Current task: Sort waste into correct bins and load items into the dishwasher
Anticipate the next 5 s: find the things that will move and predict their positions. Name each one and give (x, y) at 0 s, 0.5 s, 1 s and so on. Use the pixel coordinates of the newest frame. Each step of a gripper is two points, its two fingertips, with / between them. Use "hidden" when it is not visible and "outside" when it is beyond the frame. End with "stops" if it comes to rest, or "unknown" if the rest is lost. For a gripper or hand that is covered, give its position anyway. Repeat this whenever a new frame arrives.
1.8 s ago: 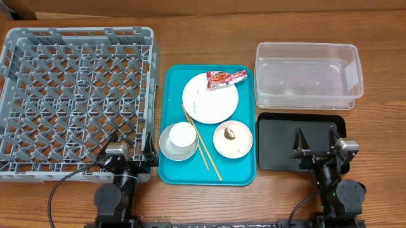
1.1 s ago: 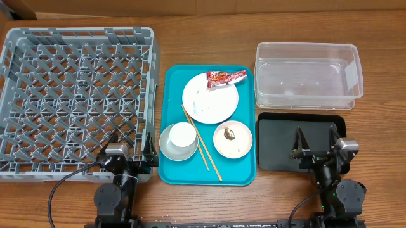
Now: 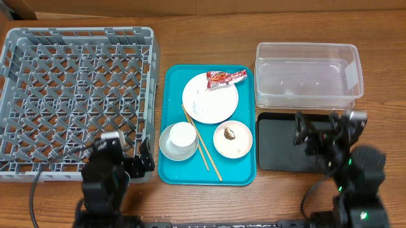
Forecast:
crumpled white napkin: (208, 100) (208, 100) (208, 100) hidden hidden (252, 46) (289, 81) hidden hidden (291, 78) (291, 78)
robot's left gripper: (113, 143)/(147, 139) (113, 142)/(147, 135) (114, 145)/(148, 138) (93, 153)/(125, 138) stops
robot's right gripper: (298, 112)/(330, 112) (268, 86)/(300, 83) (223, 79)/(249, 72) (193, 104)/(216, 97) (203, 111)/(204, 111) (255, 56)/(255, 56) (263, 52)/(287, 55) (218, 72)/(238, 56) (211, 78)/(225, 65) (213, 75)/(222, 66) (215, 74)/(220, 69)

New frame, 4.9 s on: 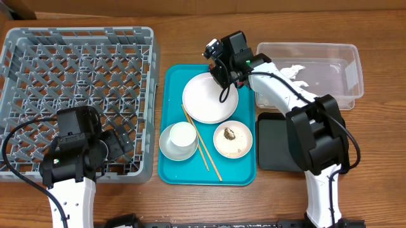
red snack wrapper: (228, 73) (235, 61) (262, 66) (296, 85) (296, 85) (296, 85) hidden (296, 85) stops
pink bowl: (233, 139) (233, 139) (233, 139) (233, 139) (233, 139) (233, 139) (262, 120) (283, 126) (303, 121) (302, 132) (266, 122)
white rice: (232, 142) (232, 142) (232, 142) (232, 142) (232, 142) (232, 142) (264, 125) (289, 143) (298, 146) (301, 143) (301, 142)
brown food scrap: (229, 134) (229, 134) (229, 134) (229, 134) hidden hidden hidden (301, 140) (311, 147) stops
robot's right gripper: (214, 75)/(221, 68) (223, 67)/(223, 67) (298, 50)/(298, 51) (298, 58)/(323, 69) (229, 133)/(248, 125) (213, 148)/(216, 147) (239, 115)/(239, 115) (278, 120)/(278, 120) (320, 108)/(320, 108) (317, 112)/(317, 112) (270, 113)/(270, 113)

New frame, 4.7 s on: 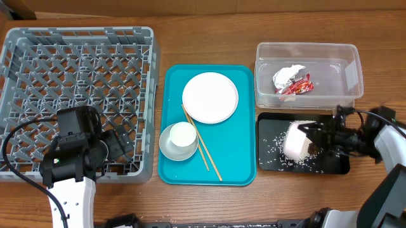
pink bowl: (297, 141) (246, 110) (206, 95) stops
white cup: (183, 135) (183, 135) (183, 135) (183, 135) (187, 136) (193, 110) (199, 87) (198, 87) (198, 88) (181, 94) (160, 102)
wooden chopstick: (206, 148) (206, 148) (206, 148) (206, 148) (206, 148) (210, 145) (214, 141) stops
robot's left gripper: (93, 153)/(125, 138) (93, 153)/(125, 138) (93, 153)/(125, 138) (93, 153)/(125, 138) (93, 153)/(125, 138) (131, 121)/(159, 115) (195, 89)/(214, 104) (190, 82)/(205, 101) (192, 86)/(204, 106) (194, 88)/(204, 107) (194, 90)/(203, 104)
robot's right gripper: (297, 127)/(297, 127) (232, 114)/(232, 114) (203, 104)/(203, 104) (188, 104)/(203, 94) (195, 133)/(197, 132) (219, 88)/(219, 88) (211, 90)/(211, 90) (211, 91)/(211, 91) (210, 92)/(210, 92) (210, 92)/(210, 92) (207, 93)/(208, 96)

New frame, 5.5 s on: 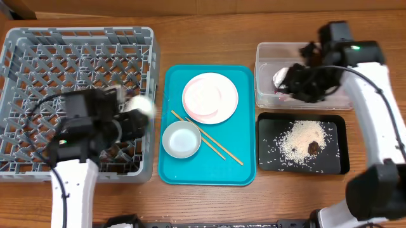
white cup: (139, 109) (111, 127) (93, 139) stops
grey bowl: (181, 139) (181, 139) (181, 139) (181, 139) (173, 128) (127, 91) (109, 79) (98, 82) (89, 93) (90, 99) (90, 99)
robot's left gripper: (130, 122)/(148, 118) (81, 147)/(97, 133) (74, 115)/(100, 95) (185, 134)/(212, 140) (195, 144)/(195, 144) (132, 84)/(132, 84) (110, 80)/(110, 80) (100, 85)/(100, 84) (90, 109)/(97, 94) (175, 83)/(201, 92) (214, 115)/(217, 117)
robot's right gripper: (280, 91)/(292, 95) (309, 90)/(323, 96) (309, 91)/(323, 97) (305, 91)/(326, 99) (305, 92)/(326, 100) (305, 93)/(326, 101) (305, 94)/(326, 101) (305, 95)/(326, 103) (305, 98)/(326, 106) (311, 100)/(341, 111) (312, 100)/(342, 111)

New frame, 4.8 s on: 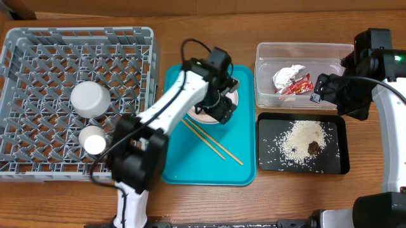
pink bowl: (203, 97) (201, 90) (131, 49) (118, 65) (108, 79) stops
pinkish white plate: (210, 98) (208, 101) (208, 101) (208, 101) (208, 101) (208, 101) (206, 100) (199, 99) (182, 88) (161, 74) (141, 61)
wooden chopstick: (199, 135) (199, 135) (199, 135) (199, 135) (199, 135) (199, 135) (201, 156) (206, 209) (208, 219) stops
wooden chopstick: (214, 141) (214, 141) (214, 141) (214, 141) (214, 141) (214, 141) (214, 150) (212, 172) (211, 176) stops
robot's left gripper: (208, 105)/(229, 117) (215, 99)/(215, 99) (137, 47)/(137, 47) (109, 65)/(110, 60) (82, 67)/(100, 58) (178, 91)/(208, 97) (215, 117)/(238, 129) (221, 115)/(221, 116) (163, 58)/(163, 58) (130, 35)/(130, 35) (134, 54)/(138, 47)

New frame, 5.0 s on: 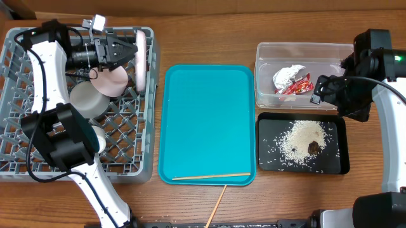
pinkish white plate: (141, 61) (145, 65) (145, 68) (145, 68) (145, 68) (145, 68) (145, 68) (145, 69) (145, 72) (147, 75) (147, 75)
wooden chopstick: (210, 220) (210, 220) (210, 220) (210, 220) (209, 219) (208, 219) (203, 199) (162, 141) (137, 115) (136, 121) (133, 134)
robot's left gripper: (134, 54)/(138, 47) (125, 76)/(152, 70) (135, 126)/(172, 125) (195, 186)/(224, 201) (205, 205)/(219, 213) (211, 209)/(214, 211) (212, 203)/(212, 204) (157, 106)/(157, 106) (130, 97)/(130, 97) (130, 106)/(143, 107) (140, 96)/(147, 97)

